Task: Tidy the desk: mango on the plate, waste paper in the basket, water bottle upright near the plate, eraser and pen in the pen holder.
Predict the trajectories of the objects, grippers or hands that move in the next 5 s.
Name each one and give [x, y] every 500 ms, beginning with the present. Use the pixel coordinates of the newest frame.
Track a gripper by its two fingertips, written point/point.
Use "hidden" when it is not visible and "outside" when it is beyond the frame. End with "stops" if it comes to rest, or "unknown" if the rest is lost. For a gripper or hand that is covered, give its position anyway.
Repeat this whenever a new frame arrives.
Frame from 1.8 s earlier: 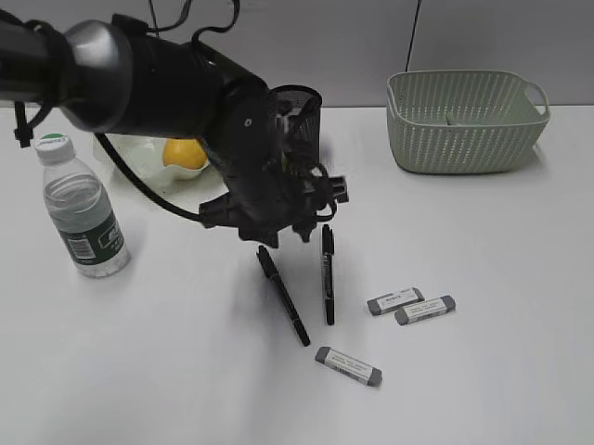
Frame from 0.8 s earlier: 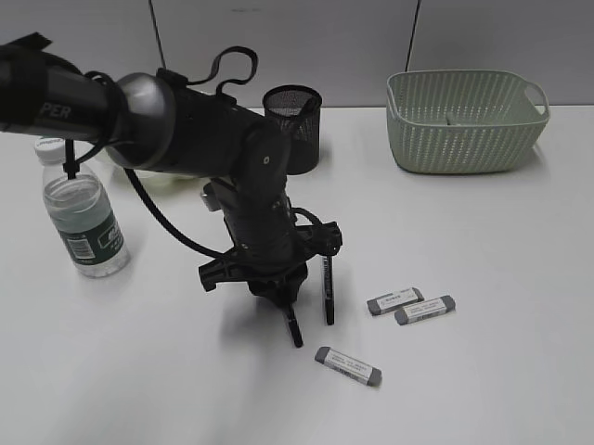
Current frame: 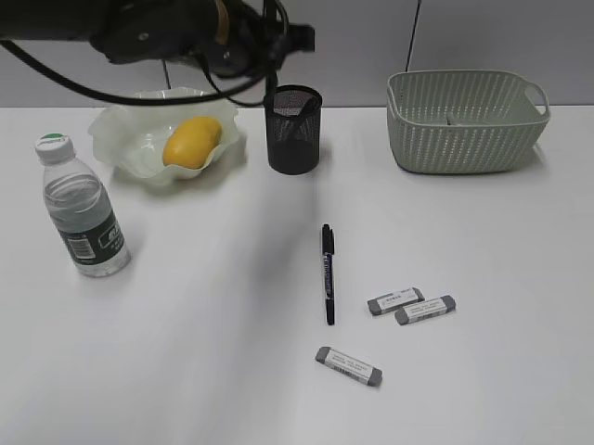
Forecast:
black marker pen: [270, 52] [279, 39] [284, 39] [287, 68] [291, 130] stops
robot's left gripper: [267, 58]/[273, 57] [262, 49]/[266, 50] [287, 46]/[291, 47] [279, 53]/[291, 57] outside/[257, 2] outside outside stops
robot's right gripper: outside outside outside outside outside outside outside outside [418, 162]/[464, 152] [318, 229]/[357, 224] [316, 264]/[349, 260]

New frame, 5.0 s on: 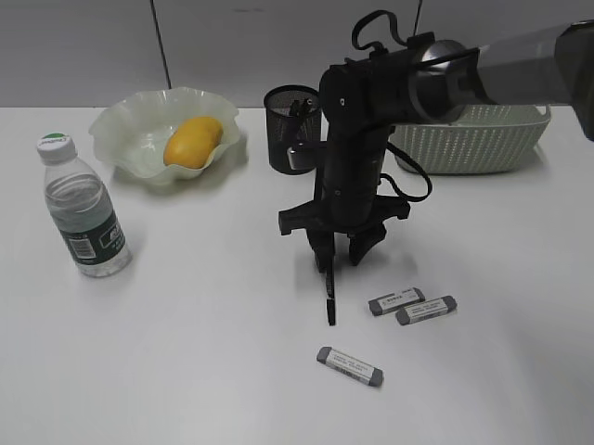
black marker pen with blue label: [329, 274] [305, 132] [297, 34] [303, 19] [294, 57] [287, 116] [289, 120] [292, 124] stops
robot's left gripper: outside outside outside outside outside outside outside outside outside outside [207, 189]/[217, 218]
robot's right gripper: [317, 264]/[348, 260] [332, 226]/[339, 224] [270, 11]/[277, 9] outside [288, 26]/[306, 22] [308, 7]/[345, 0] [412, 109]/[450, 96] outside outside stops

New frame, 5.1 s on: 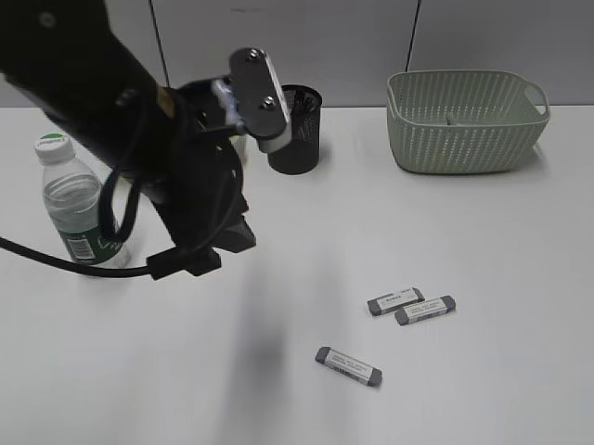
grey eraser in white sleeve: [349, 366] [349, 366] [349, 366] [350, 314] [351, 261] [296, 160] [223, 44] [226, 25] [252, 36] [279, 48] [285, 70]
robot's left gripper: [237, 215]/[244, 243] [325, 302]/[321, 336] [359, 334]/[354, 369] [350, 352]/[345, 385] [350, 325]/[352, 337] [280, 60]/[290, 66] [200, 26]/[211, 29] outside [260, 42]/[266, 47] [278, 43]/[284, 49] [284, 67]/[290, 72]

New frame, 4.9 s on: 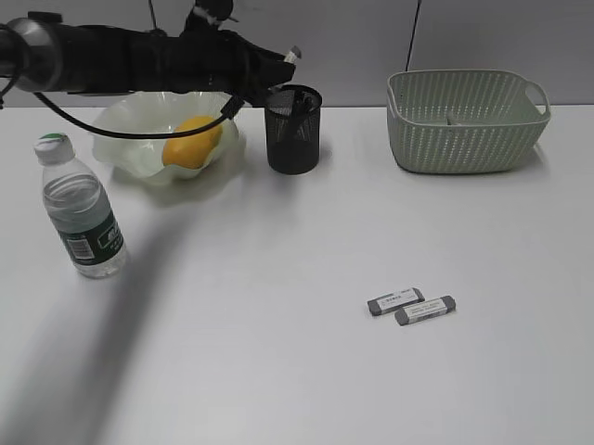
robot's left gripper: [283, 66]/[289, 71] [288, 67]/[294, 72] [277, 54]/[294, 69] outside outside/[2, 13] [129, 176]/[145, 189] outside outside outside stops
robot's right gripper: outside outside outside outside outside outside outside outside outside outside [474, 259]/[491, 232]

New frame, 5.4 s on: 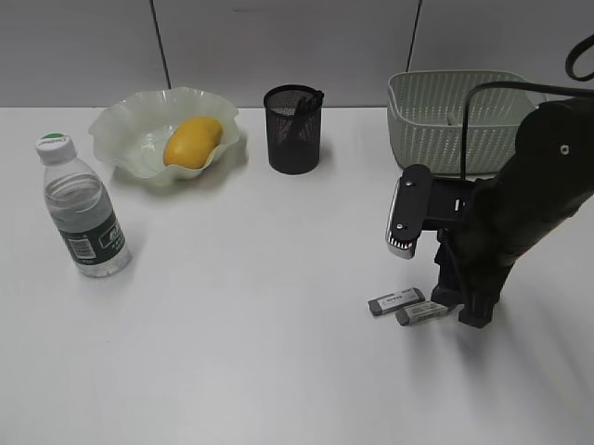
grey eraser in white sleeve: [425, 310] [419, 304] [412, 298] [386, 206] [340, 46] [310, 21] [302, 56] [303, 128] hidden hidden hidden
grey eraser in white sleeve: [395, 300] [391, 287] [387, 274] [384, 266] stops
robot's right gripper: [440, 296]/[443, 263] [436, 316]/[434, 282] [437, 312]/[436, 298] [386, 200]/[395, 191] [339, 47]/[351, 44] [310, 43]/[320, 41] [292, 60]/[302, 58] [275, 71]/[307, 65] [328, 63]/[356, 51] [500, 151]/[531, 139] outside

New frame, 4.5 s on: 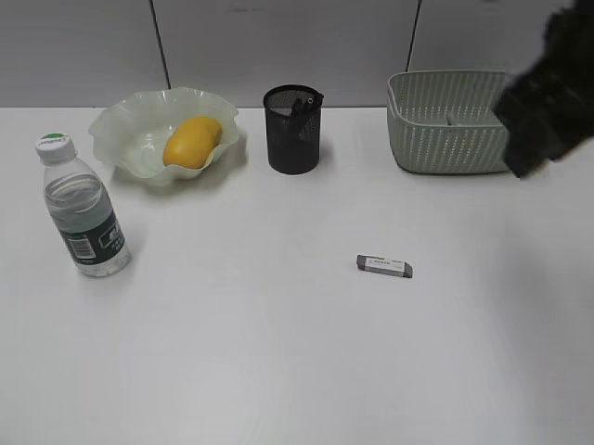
grey eraser in white sleeve: [384, 266] [384, 266] [384, 266] [384, 266] [384, 266] [384, 266] [384, 264] [352, 188] [311, 89] [285, 26] hidden
robot's left gripper: outside outside outside/[24, 201] [267, 168]/[280, 205] [356, 208]/[359, 241] [378, 243]/[381, 272] [381, 257]/[384, 275] [379, 248]/[381, 258] [296, 13]/[305, 18] [282, 28]/[291, 32] [279, 28]/[299, 36]
robot's right gripper: [512, 161]/[543, 149] outside stops

